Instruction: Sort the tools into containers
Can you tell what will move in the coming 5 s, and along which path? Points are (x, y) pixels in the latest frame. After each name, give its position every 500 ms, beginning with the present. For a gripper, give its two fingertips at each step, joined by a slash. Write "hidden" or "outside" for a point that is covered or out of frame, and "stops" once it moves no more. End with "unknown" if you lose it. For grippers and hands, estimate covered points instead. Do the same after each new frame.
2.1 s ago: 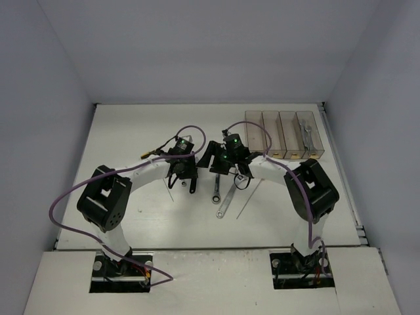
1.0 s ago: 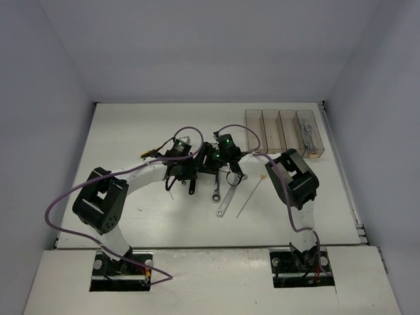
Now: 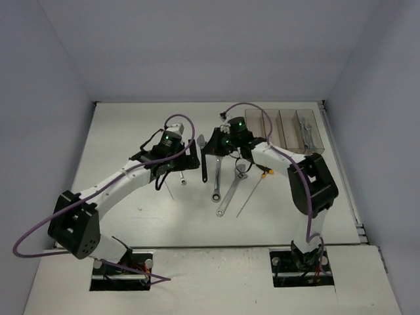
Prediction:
black-handled adjustable wrench: (203, 157) (291, 123) (289, 134) (291, 136) hidden (291, 136) stops
silver adjustable wrench: (232, 189) (232, 189) (232, 189) (232, 189) (232, 189) (232, 189) (232, 189) (231, 188) (231, 188) (232, 187) (248, 181)
robot's left gripper: (179, 166)/(199, 164) (162, 173)/(185, 171) (155, 179)/(178, 178) (152, 179)/(176, 179) (145, 179)/(170, 181) (143, 183)/(168, 186) (143, 186)/(167, 189) (143, 186)/(167, 189) (139, 186)/(164, 189) (136, 188)/(161, 190) (135, 187)/(160, 189)
robot's right gripper: (203, 152)/(204, 153) (289, 115)/(291, 115) (288, 129)/(290, 128) (286, 124)/(300, 124) (252, 143)/(271, 148) (226, 181)/(240, 187) (229, 178)/(240, 185) (230, 178)/(238, 183) (231, 179)/(236, 181) (231, 178)/(236, 178) (242, 167)/(247, 166)

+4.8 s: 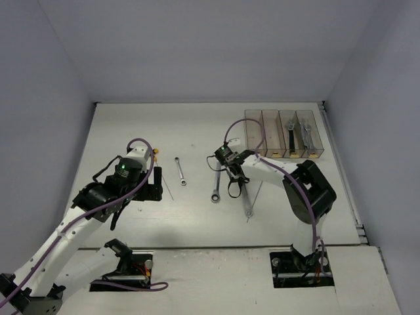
silver adjustable wrench: (243, 189) (257, 168) (276, 147) (272, 139) (270, 138) (270, 138) (271, 138) (271, 138) (271, 138) (273, 136) (275, 132)
robot's right gripper: (240, 178)/(245, 177) (250, 150)/(256, 149) (290, 117)/(292, 117) (279, 128)/(288, 127) (266, 136)/(277, 136) (264, 141)/(274, 141) (271, 133)/(281, 134) (271, 124)/(282, 125) (266, 135)/(276, 137) (267, 137)/(272, 138) (268, 136)/(273, 136)

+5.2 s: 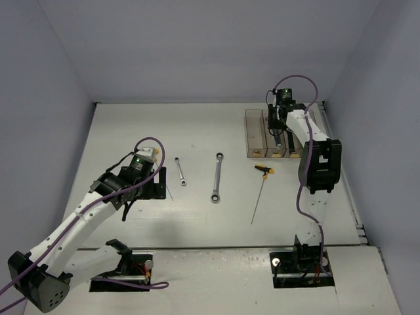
silver adjustable wrench: (276, 130) (287, 131) (296, 132) (293, 137) (291, 137) (291, 137) (291, 137) (291, 137) (291, 137) (291, 133) (291, 133)
large silver ring wrench: (217, 179) (217, 179) (217, 179) (217, 179) (217, 179) (217, 179) (217, 179) (217, 177) (225, 182) stops
robot's left gripper: (138, 191)/(163, 192) (138, 191)/(162, 192) (137, 193)/(162, 193) (137, 193)/(162, 193) (138, 190)/(163, 190) (134, 190)/(159, 189) (133, 196)/(158, 195) (132, 197)/(157, 197) stops
robot's right gripper: (270, 128)/(275, 128) (284, 115)/(290, 116) (289, 131)/(294, 131) (286, 131)/(297, 131) (257, 117)/(275, 118) (220, 165)/(236, 166) (215, 174)/(227, 176) (216, 174)/(220, 174) (224, 179)/(227, 178) stops

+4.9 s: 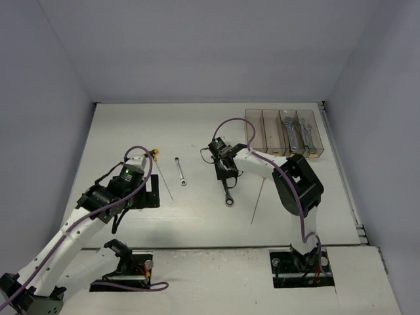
large silver ring wrench: (224, 181) (236, 172) (252, 146) (263, 141) (275, 135) (273, 133) (273, 133) (273, 133) (273, 133) hidden (273, 133)
small silver ring wrench: (180, 172) (180, 172) (180, 172) (180, 172) (180, 172) (180, 172) (180, 172) (180, 172) (183, 174) (201, 160) (212, 152)
robot's left gripper: (132, 200)/(157, 199) (132, 200)/(157, 200) (132, 200)/(157, 200) (133, 200)/(158, 199) (136, 194)/(162, 193) (157, 178)/(181, 176) (171, 175)/(186, 173) (177, 171)/(182, 170) (182, 172)/(184, 172) (200, 157)/(202, 156) (211, 150)/(213, 149)
robot's right gripper: (222, 179)/(225, 178) (231, 170)/(235, 169) (253, 137)/(258, 137) (275, 128)/(279, 128) (272, 133)/(277, 133) (275, 121)/(285, 121) (281, 137)/(293, 137) (280, 146)/(292, 146) (267, 146)/(278, 147) (225, 153)/(238, 151) (208, 160)/(219, 157)

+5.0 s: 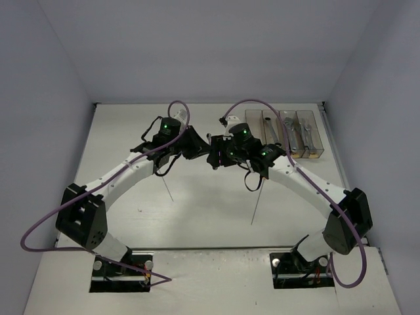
small silver ring wrench: (212, 152) (218, 148) (239, 140) (267, 133) stops
yellow and black T-handle hex key: (262, 187) (262, 187) (262, 187) (262, 187) (262, 187) (262, 187) (262, 188) (262, 188) (246, 181) (252, 145) (256, 135)
robot's left gripper: (211, 150)/(213, 149) (212, 149)/(214, 148) (180, 158)/(199, 151) (150, 179)/(171, 175) (145, 183)/(167, 180) (144, 184)/(167, 181) (145, 185)/(168, 182) stops
robot's right gripper: (208, 160)/(219, 158) (212, 159)/(214, 159) (245, 143)/(247, 143) (271, 134)/(273, 134) (269, 132)/(277, 134) (273, 163)/(282, 166) (264, 174)/(271, 177) (266, 175)/(269, 176) (240, 157)/(243, 157) (249, 117)/(252, 117) (253, 127)/(256, 128)

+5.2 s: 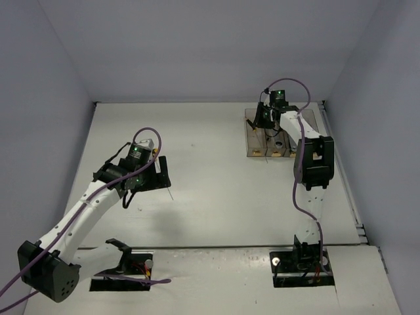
yellow and black T-handle hex key: (158, 169) (158, 169) (158, 168) (158, 167) (167, 164) (188, 157) (198, 165) (204, 168) (206, 168) (216, 161) (232, 150)
robot's left gripper: (147, 187)/(169, 184) (142, 185)/(164, 179) (147, 165)/(159, 160) (152, 157)/(157, 155) (155, 152)/(158, 151) (188, 147)/(190, 146) (198, 148)/(201, 147) (206, 149)/(209, 148) (206, 149)/(208, 149) (207, 148)/(209, 147) (195, 152)/(212, 149)
robot's right gripper: (253, 127)/(258, 128) (257, 118)/(264, 119) (268, 132)/(278, 133) (266, 146)/(276, 147) (248, 155)/(258, 154) (212, 153)/(221, 150) (209, 146)/(217, 144) (205, 139)/(214, 137) (205, 139)/(212, 138) (206, 140)/(209, 140) (232, 126)/(235, 126)

